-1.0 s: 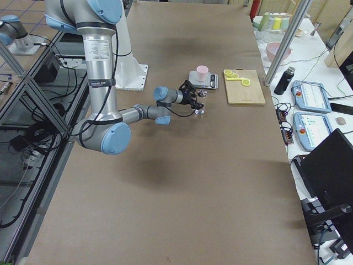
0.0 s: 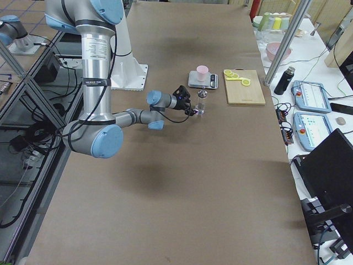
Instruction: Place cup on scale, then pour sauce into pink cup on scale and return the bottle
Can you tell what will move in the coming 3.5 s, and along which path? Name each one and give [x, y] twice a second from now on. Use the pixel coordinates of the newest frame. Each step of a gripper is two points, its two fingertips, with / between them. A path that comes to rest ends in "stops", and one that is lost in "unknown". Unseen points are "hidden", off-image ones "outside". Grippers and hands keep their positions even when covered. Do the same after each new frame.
robot's left gripper: outside/[208, 2] outside/[208, 2] outside/[208, 2] outside/[208, 1] outside/[208, 0] outside outside outside
robot's right gripper: [190, 103]/[197, 112] [187, 106]/[193, 116] [192, 119]/[198, 131] [203, 130]/[208, 142] [211, 141]/[217, 155] [213, 144]/[214, 161] [209, 149]/[210, 168] [202, 145]/[201, 164]

